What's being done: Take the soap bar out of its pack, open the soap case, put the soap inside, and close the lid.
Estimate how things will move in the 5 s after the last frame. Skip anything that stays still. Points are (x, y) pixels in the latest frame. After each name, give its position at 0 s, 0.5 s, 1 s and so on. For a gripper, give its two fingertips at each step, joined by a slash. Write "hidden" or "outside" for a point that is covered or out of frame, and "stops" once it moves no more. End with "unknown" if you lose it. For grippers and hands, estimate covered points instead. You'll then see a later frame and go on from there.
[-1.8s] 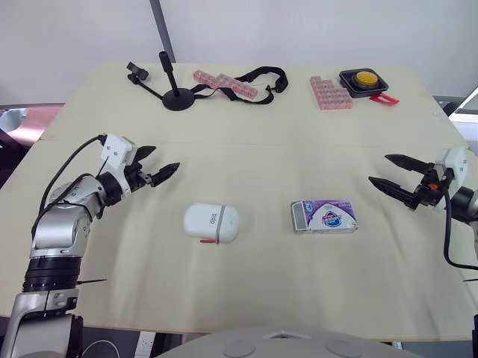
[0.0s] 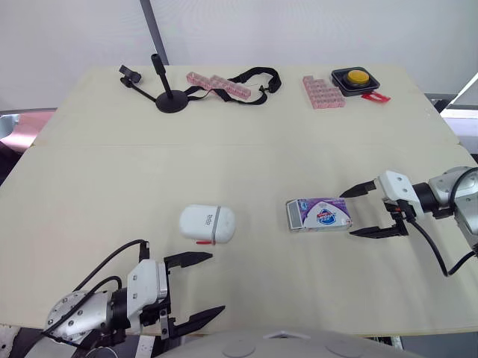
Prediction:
purple and white soap carton: (319, 215) (319, 214) (318, 213) (316, 211) (318, 212) (317, 211) (318, 200) (354, 184) (390, 168) (417, 155) (411, 155)
left gripper: (213, 255)/(226, 306) (216, 254)/(230, 303) (220, 242)/(236, 290) (219, 239)/(234, 287) (214, 234)/(230, 283) stops
right gripper: (339, 197)/(349, 233) (341, 198)/(345, 225) (340, 196)/(344, 223) (338, 193)/(343, 220) (340, 195)/(344, 222) (339, 194)/(344, 221) (340, 177)/(346, 205) (373, 170)/(372, 191) (406, 163)/(399, 177) (433, 158)/(418, 166) (431, 160)/(409, 169)

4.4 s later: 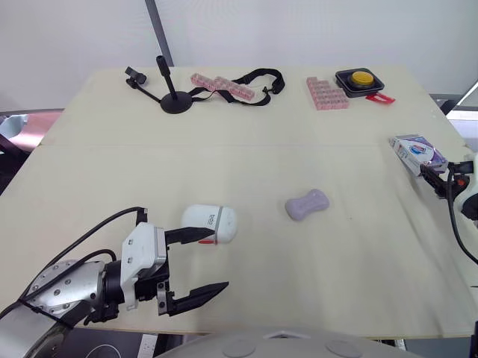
purple and white soap carton: (418, 155) (412, 155) (406, 154) (403, 154) (406, 154) (408, 155) (410, 155) (412, 156) (414, 157) (412, 156) (407, 154)
white soap case body: (202, 223) (202, 223) (202, 223) (200, 220) (204, 213) (205, 212) (206, 213) (206, 216) stops
left gripper: (215, 232)/(229, 282) (214, 232)/(229, 282) (208, 227)/(223, 274) (186, 204)/(202, 236) (187, 192)/(197, 227) (198, 192)/(197, 227) (207, 192)/(197, 228) (209, 196)/(200, 232) (212, 201)/(203, 237) (213, 202)/(206, 237) (214, 200)/(208, 234)
right gripper: (433, 158)/(420, 166) (432, 160)/(411, 168) (422, 153)/(396, 166) (376, 133)/(359, 161) (322, 188)/(323, 223) (315, 193)/(317, 229) (310, 198)/(312, 235) (312, 200)/(314, 237) (314, 202)/(315, 239) (323, 206)/(324, 244) (336, 208)/(335, 246)

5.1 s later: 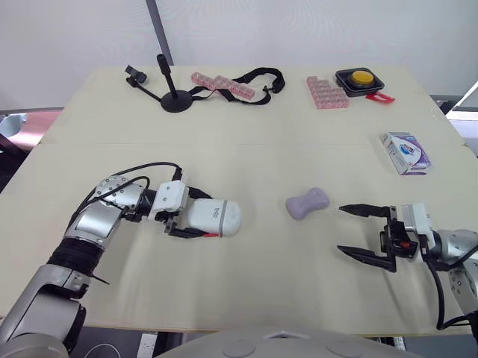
purple and white soap carton: (406, 154) (407, 154) (414, 157) (421, 159) (423, 160) stops
purple soap bar: (308, 204) (309, 204) (312, 205) (316, 207) stops
white soap case body: (206, 216) (220, 202) (246, 182) (258, 182) (256, 182) (255, 182) (258, 183) (259, 183) (257, 183) (256, 182) (255, 178)
white soap case lid: (232, 219) (246, 203) (275, 182) (287, 182) (286, 182) (285, 181) (304, 182) (343, 185) (379, 203) (371, 206) (372, 208)
left gripper: (214, 200)/(208, 233) (226, 184)/(223, 219) (252, 162)/(252, 200) (263, 162)/(264, 201) (261, 162)/(262, 200) (260, 162)/(260, 200) (262, 163)/(263, 202) (261, 164)/(262, 202) (258, 164)/(261, 201) (257, 164)/(260, 201) (254, 161)/(259, 198)
right gripper: (338, 208)/(337, 246) (327, 194)/(324, 225) (297, 174)/(295, 190) (277, 179)/(280, 187) (278, 181)/(281, 187) (279, 184)/(281, 188) (299, 185)/(301, 189) (339, 186)/(339, 192) (385, 198)/(377, 213) (377, 195)/(369, 213) (383, 174)/(372, 198)

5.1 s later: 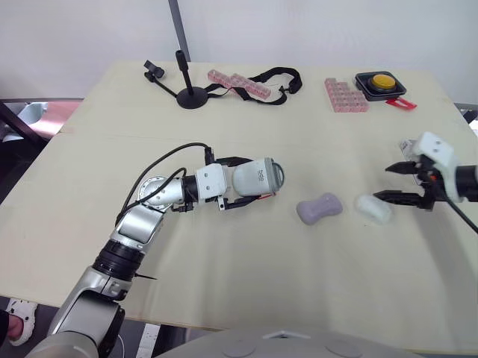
purple and white soap carton: (425, 162) (420, 159) (409, 154) stops
purple soap bar: (319, 208) (316, 207) (309, 204) stops
white soap case body: (255, 177) (241, 183) (239, 203) (240, 206) (232, 206) (221, 205) (208, 201) (206, 204) (209, 206) (207, 208) (206, 211)
white soap case lid: (373, 208) (367, 205) (361, 201) stops
grey ribbed soap tray: (261, 177) (246, 183) (246, 203) (246, 208) (248, 211) (251, 212) stops
left gripper: (253, 160)/(259, 197) (236, 168)/(245, 200) (239, 185)/(241, 222) (241, 188)/(237, 223) (234, 189)/(228, 222) (223, 189)/(217, 220) (210, 186)/(204, 217) (210, 187)/(204, 220) (213, 188)/(208, 221) (212, 191)/(206, 225) (210, 194)/(205, 227)
right gripper: (385, 169)/(373, 195) (334, 197)/(333, 238) (301, 222)/(302, 266) (300, 220)/(301, 262) (301, 220)/(301, 262) stops

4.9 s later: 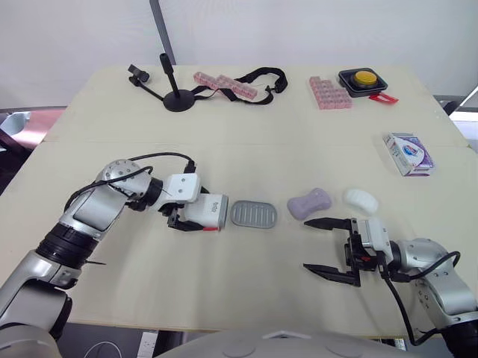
white soap case body: (205, 211) (208, 211) (207, 213) (207, 215) (205, 217) (202, 222) (207, 219) (207, 214) (206, 208) stops
left gripper: (210, 194)/(205, 227) (212, 194)/(207, 227) (212, 196)/(206, 229) (211, 197)/(206, 231) (210, 200)/(204, 234) (207, 204)/(200, 240) (211, 201)/(206, 236) (210, 196)/(207, 231) (209, 191)/(208, 225) (208, 190)/(207, 223) (207, 191)/(204, 224)
right gripper: (303, 222)/(303, 264) (304, 224)/(304, 265) (305, 225)/(305, 267) (306, 227)/(306, 269) (306, 228)/(306, 270) (306, 227)/(306, 269) (308, 228)/(310, 271) stops

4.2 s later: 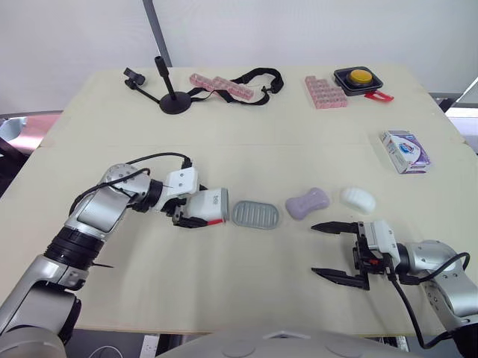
left gripper: (208, 189)/(208, 222) (207, 190)/(205, 223) (206, 191)/(203, 225) (205, 191)/(201, 224) (205, 188)/(203, 222) (198, 166)/(205, 201) (189, 200)/(206, 237) (195, 239)/(209, 280) (214, 242)/(226, 288) (216, 238)/(229, 285) (218, 235)/(232, 282)
right gripper: (311, 227)/(311, 268) (311, 227)/(312, 268) (311, 227)/(312, 268) (311, 228)/(312, 269) (311, 230)/(312, 271) (310, 226)/(310, 267) (311, 218)/(311, 260) (312, 213)/(313, 254) (316, 183)/(323, 220) (304, 185)/(315, 220) (291, 188)/(307, 220)

